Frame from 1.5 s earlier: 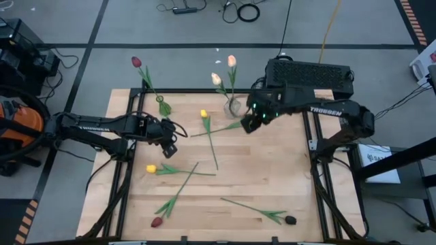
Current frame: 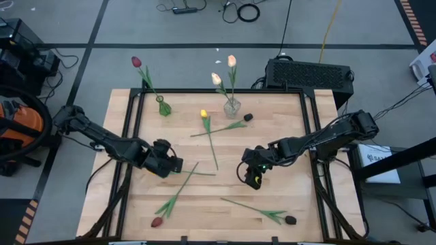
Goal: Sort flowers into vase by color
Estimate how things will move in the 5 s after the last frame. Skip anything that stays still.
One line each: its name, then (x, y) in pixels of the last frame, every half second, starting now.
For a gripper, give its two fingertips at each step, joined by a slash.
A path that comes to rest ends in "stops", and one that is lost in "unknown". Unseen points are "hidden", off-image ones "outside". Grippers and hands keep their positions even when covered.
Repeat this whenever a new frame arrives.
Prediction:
red tulip: (171, 201) (171, 201) (171, 201) (171, 201) (172, 201) (172, 201) (172, 202) (170, 207) (174, 200) (191, 172) (196, 169)
robot's left gripper: (174, 163)/(180, 164) (183, 180)/(188, 181) (176, 201)/(181, 204) (170, 208)/(175, 211) (171, 208)/(175, 212) (171, 202)/(176, 206) (169, 207)/(174, 211) (163, 220)/(163, 220) (174, 205)/(174, 205) (194, 169)/(194, 169) (196, 165)/(196, 165)
robot's right gripper: (245, 177)/(247, 172) (247, 181)/(248, 175) (246, 180)/(246, 174) (242, 178)/(243, 173) (241, 178)/(241, 173) (240, 178)/(240, 173) (240, 178)/(240, 173) (240, 178)/(240, 173) (234, 178)/(233, 172) (221, 171)/(218, 165) (205, 160)/(203, 156)

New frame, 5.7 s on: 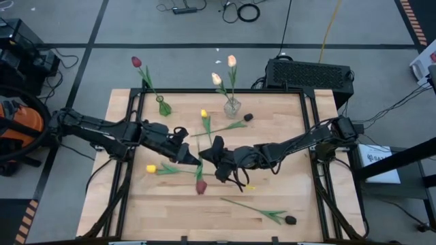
red tulip: (200, 171) (202, 166) (200, 163) (207, 157) (213, 152) (204, 128) (191, 103) (181, 93) (170, 83) (166, 80) (165, 81)
robot's left gripper: (200, 163)/(200, 163) (202, 158)/(202, 158) (201, 157)/(203, 158) (201, 155)/(202, 159) (189, 146)/(192, 150) (170, 127)/(172, 133) (146, 118)/(147, 125) (141, 120)/(141, 127) stops
robot's right gripper: (200, 155)/(199, 153) (200, 154)/(200, 154) (200, 155)/(200, 155) (205, 157)/(205, 157) (216, 151)/(216, 151) (211, 125)/(211, 125) (186, 106)/(186, 106) (169, 87)/(169, 87) (169, 81)/(169, 81) (168, 82)/(168, 82) (167, 86)/(167, 86)

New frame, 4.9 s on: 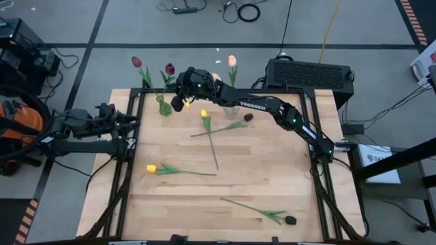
red tulip: (166, 80) (162, 84) (162, 88) stops
robot's left gripper: (140, 118)/(141, 124) (139, 117)/(141, 123) (139, 118)/(141, 123) (139, 117)/(141, 123) (139, 117)/(141, 123) (143, 119)/(145, 125) (151, 127)/(153, 132) (151, 126)/(152, 132) (150, 127)/(152, 133) (150, 123)/(152, 129) (151, 122)/(154, 128)
robot's right gripper: (167, 85)/(167, 85) (164, 88)/(164, 88) (163, 90)/(164, 89) (162, 93)/(164, 89) (174, 96)/(176, 92) (200, 115)/(202, 112) (199, 135)/(201, 132) (206, 145)/(208, 142) (203, 153)/(204, 150) (213, 142)/(215, 139) (204, 136)/(209, 132)

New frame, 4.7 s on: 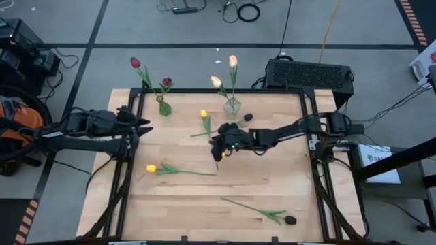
yellow tulip: (208, 132) (208, 132) (208, 132) (208, 132) (186, 128) (218, 114) (247, 95) (247, 79) (232, 68) (229, 71) (231, 77)
robot's right gripper: (209, 141)/(211, 138) (206, 133)/(212, 129) (206, 139)/(211, 137) (208, 143)/(211, 142) (192, 137)/(192, 137) (224, 122)/(224, 122) (250, 106)/(250, 106) (246, 89)/(246, 89) (230, 75)/(230, 75) (227, 79)/(227, 79) (231, 84)/(232, 84)

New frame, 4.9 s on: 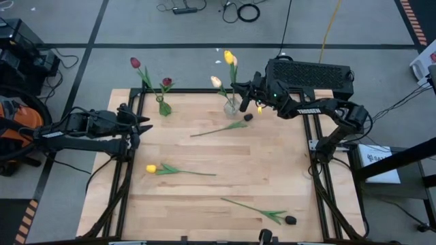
robot's left gripper: (150, 119)/(153, 126) (150, 119)/(153, 126) (150, 119)/(153, 126) (150, 119)/(153, 126) (150, 119)/(153, 126) (151, 119)/(153, 126) (154, 120)/(157, 126) (169, 134)/(173, 139) (168, 155)/(170, 161) (163, 164)/(162, 171) (170, 166)/(168, 173)
robot's right gripper: (231, 83)/(231, 83) (230, 87)/(230, 87) (229, 88)/(230, 87) (232, 84)/(233, 82) (252, 98)/(252, 98) (260, 125)/(260, 125) (268, 139)/(268, 139) (268, 136)/(268, 136) (267, 135)/(267, 135) (259, 133)/(259, 133) (258, 133)/(258, 133)

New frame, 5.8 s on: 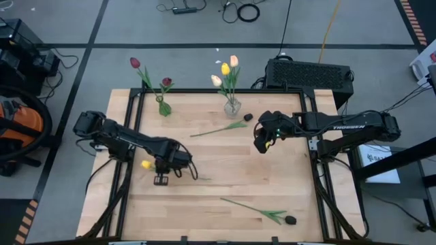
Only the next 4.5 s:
yellow tulip: (169, 171) (185, 160) (210, 142) (217, 145) (219, 146) (223, 146) (224, 147) (225, 148) (230, 148) (243, 129)
robot's left gripper: (163, 170)/(163, 171) (182, 159)/(182, 159) (207, 147)/(207, 147) (215, 152)/(215, 152) (217, 153)/(218, 153) (222, 153)/(222, 153) (223, 152)/(223, 152) (224, 148)/(226, 149) (220, 136)/(223, 138) (195, 115)/(201, 121)
robot's right gripper: (254, 133)/(254, 133) (244, 142)/(245, 138) (239, 142)/(239, 137) (227, 147)/(226, 141) (227, 143)/(226, 140) (225, 142)/(224, 139) (225, 141)/(225, 140) (226, 140)/(226, 140) (232, 142)/(232, 142) (246, 130)/(246, 129)

